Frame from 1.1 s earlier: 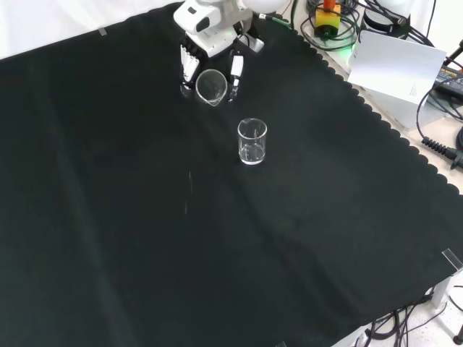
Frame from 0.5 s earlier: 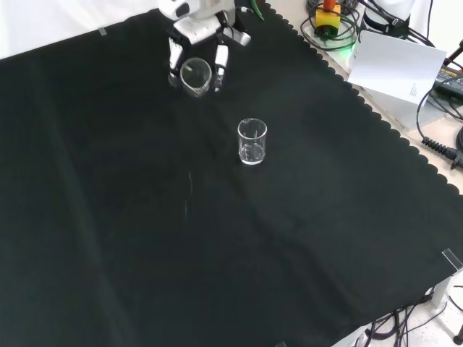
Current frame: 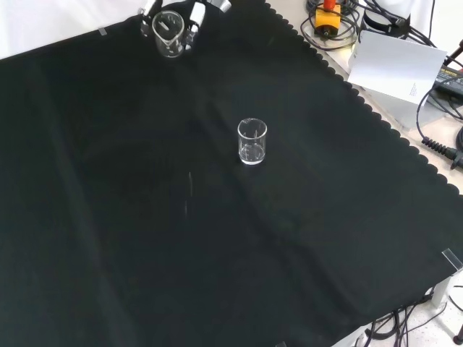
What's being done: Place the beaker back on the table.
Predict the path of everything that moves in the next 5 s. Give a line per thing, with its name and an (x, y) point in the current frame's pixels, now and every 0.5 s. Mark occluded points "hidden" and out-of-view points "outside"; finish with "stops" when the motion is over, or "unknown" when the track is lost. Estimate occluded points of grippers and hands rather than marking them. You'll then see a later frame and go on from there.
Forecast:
clear glass beaker: (169, 33) (174, 60) (180, 87) (185, 114) (180, 120) (179, 123) (179, 126) (180, 128) (179, 130) (177, 131) (175, 132)
robot's hand: (165, 43) (175, 70) (192, 115) (186, 121) (181, 129) (179, 130) (179, 134) (181, 136) (182, 139) (174, 134) (171, 118)

